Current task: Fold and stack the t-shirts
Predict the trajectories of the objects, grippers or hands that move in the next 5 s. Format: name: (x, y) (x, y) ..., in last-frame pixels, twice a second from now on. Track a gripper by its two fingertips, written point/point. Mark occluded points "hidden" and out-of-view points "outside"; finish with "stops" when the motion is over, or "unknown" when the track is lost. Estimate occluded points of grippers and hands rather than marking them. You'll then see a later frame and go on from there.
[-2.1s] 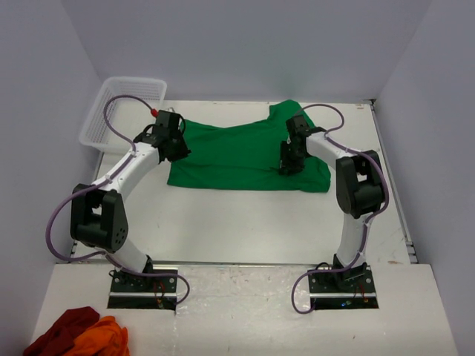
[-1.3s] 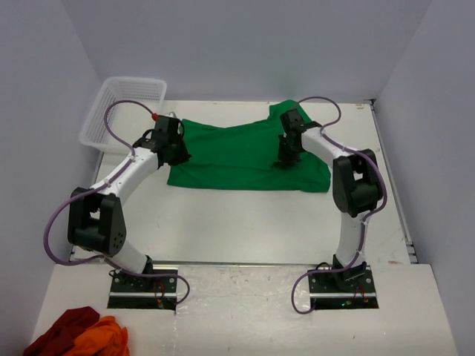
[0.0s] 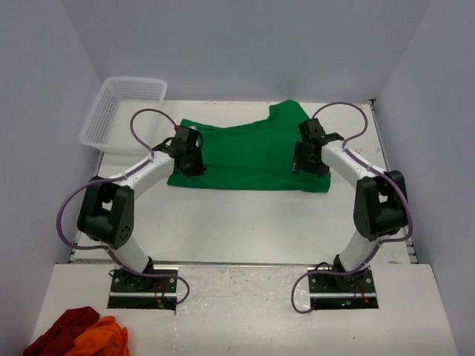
green t-shirt: (252, 153) (252, 153) (252, 153) (253, 153) (254, 154) (253, 154) (250, 154) (245, 160) (245, 166) stops
robot's left gripper: (203, 173)/(203, 173) (197, 176)/(197, 176) (197, 176)/(197, 176) (192, 178)/(192, 178) (188, 180)/(188, 180) (185, 178)/(185, 178) (182, 173)/(182, 173) (175, 187)/(175, 187) (167, 198)/(167, 198) (179, 166)/(179, 166) (185, 182)/(185, 182)
robot's right gripper: (299, 173)/(317, 175) (316, 179)/(328, 182) (321, 185)/(329, 187) (328, 188)/(328, 188) (333, 188)/(333, 188) (328, 190)/(328, 190) (321, 194)/(321, 194) (324, 193)/(324, 193) (322, 200)/(327, 202) (302, 159)/(302, 159) (270, 175)/(270, 175)

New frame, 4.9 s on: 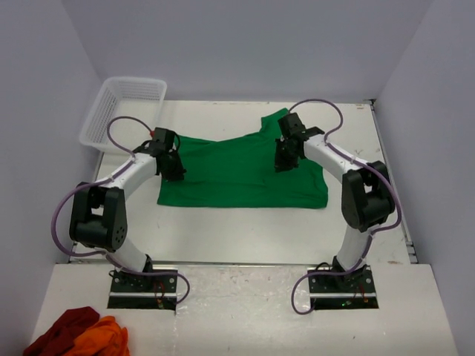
green t-shirt: (246, 168) (246, 168) (244, 172) (244, 181) (245, 187) stops
robot's left gripper: (183, 178)/(183, 178) (185, 189)/(185, 189) (183, 197)/(183, 197) (179, 208)/(179, 208) (176, 197)/(176, 197) (179, 156)/(185, 154) (217, 142)/(217, 142) (243, 149)/(248, 148) (239, 165)/(245, 165) (231, 171)/(238, 171) (228, 172)/(235, 172)
robot's right gripper: (277, 171)/(277, 171) (263, 186)/(263, 186) (264, 189)/(264, 189) (264, 200)/(264, 200) (271, 203)/(273, 203) (270, 142)/(288, 144) (289, 138)/(295, 139) (290, 138)/(307, 140) (298, 157)/(314, 160) (310, 161)/(316, 162) (306, 160)/(317, 162)

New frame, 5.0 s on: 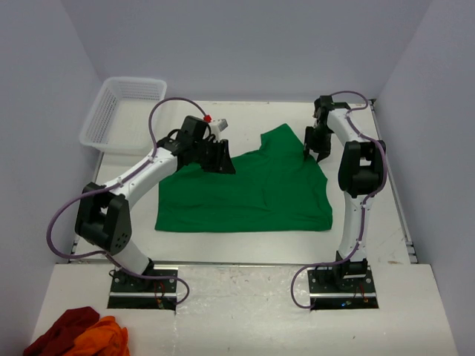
green t-shirt: (246, 188) (246, 188) (245, 187) (244, 185) (240, 189) (238, 191) (239, 190) (240, 189) (240, 188) (240, 188) (238, 195)
robot's left gripper: (228, 172)/(235, 172) (239, 182)/(243, 182) (242, 181)/(242, 181) (253, 179)/(253, 179) (224, 185)/(224, 185) (203, 196)/(203, 196) (207, 193)/(208, 193) (232, 179)/(232, 179) (270, 181)/(270, 181) (270, 194)/(270, 194) (264, 203)/(264, 203)
robot's right gripper: (306, 160)/(317, 162) (309, 167)/(309, 167) (307, 163)/(307, 163) (300, 149)/(300, 149) (278, 166)/(278, 166) (273, 181)/(273, 181) (280, 178)/(280, 178) (279, 167)/(290, 167) (295, 145)/(295, 145) (303, 137)/(303, 137) (296, 144)/(303, 147)

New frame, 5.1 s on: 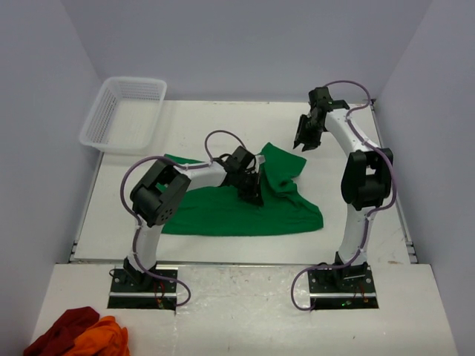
green t-shirt: (237, 197) (232, 202) (228, 208) (224, 214) stops
robot's left gripper: (262, 205)/(262, 205) (251, 216)/(251, 216) (247, 221)/(247, 221) (239, 238)/(239, 238) (241, 235)/(241, 235) (246, 226)/(246, 226) (265, 184)/(270, 185) (263, 178)/(271, 180) (259, 173)/(266, 174) (260, 173)/(260, 173) (247, 175)/(252, 176)
robot's right gripper: (295, 148)/(302, 150) (297, 173)/(304, 175) (298, 165)/(305, 167) (297, 167)/(305, 170) (295, 171)/(303, 173) (291, 172)/(299, 174) (294, 156)/(302, 158) (298, 155)/(307, 158) (297, 157)/(305, 160) stops

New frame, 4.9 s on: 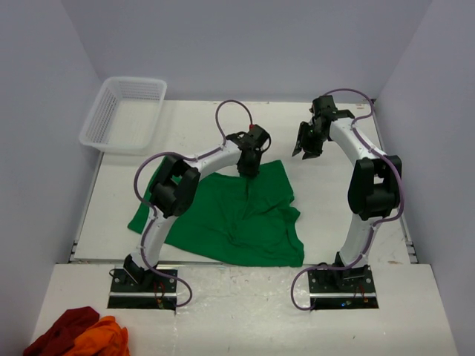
robot's left gripper: (250, 175)/(253, 176) (240, 175)/(245, 176) (237, 181)/(240, 182) (229, 166)/(236, 168) (213, 163)/(221, 163) (226, 174)/(235, 174) (231, 179)/(235, 180) (241, 181)/(241, 181) (247, 195)/(247, 195) (247, 201)/(247, 201) (245, 224)/(245, 224)
robot's right gripper: (294, 155)/(302, 158) (294, 155)/(302, 158) (283, 154)/(291, 157) (272, 155)/(280, 157) (272, 155)/(280, 157) (272, 156)/(281, 158) (272, 157)/(281, 159) (267, 149)/(275, 151) (256, 162)/(263, 163) (260, 163)/(268, 165) (263, 169)/(271, 171)

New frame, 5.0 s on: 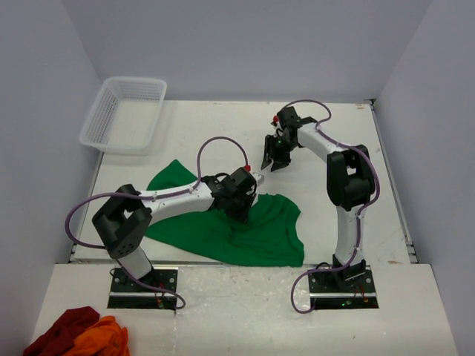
robot's left gripper: (246, 221)/(246, 221) (229, 221)/(239, 224) (222, 208)/(236, 211) (217, 202)/(232, 205) (216, 200)/(230, 202) (216, 199)/(231, 202) (215, 201)/(229, 204) (215, 193)/(229, 195) (214, 192)/(228, 195) (213, 195)/(227, 197) (213, 196)/(227, 198)
robot's right gripper: (263, 169)/(271, 170) (266, 182)/(275, 183) (257, 190)/(265, 191) (254, 193)/(261, 193) (255, 201)/(260, 201) (258, 200)/(258, 200) (260, 181)/(260, 181) (268, 219)/(268, 219) (264, 243)/(267, 243) (270, 237)/(278, 236) (275, 229)/(283, 228)

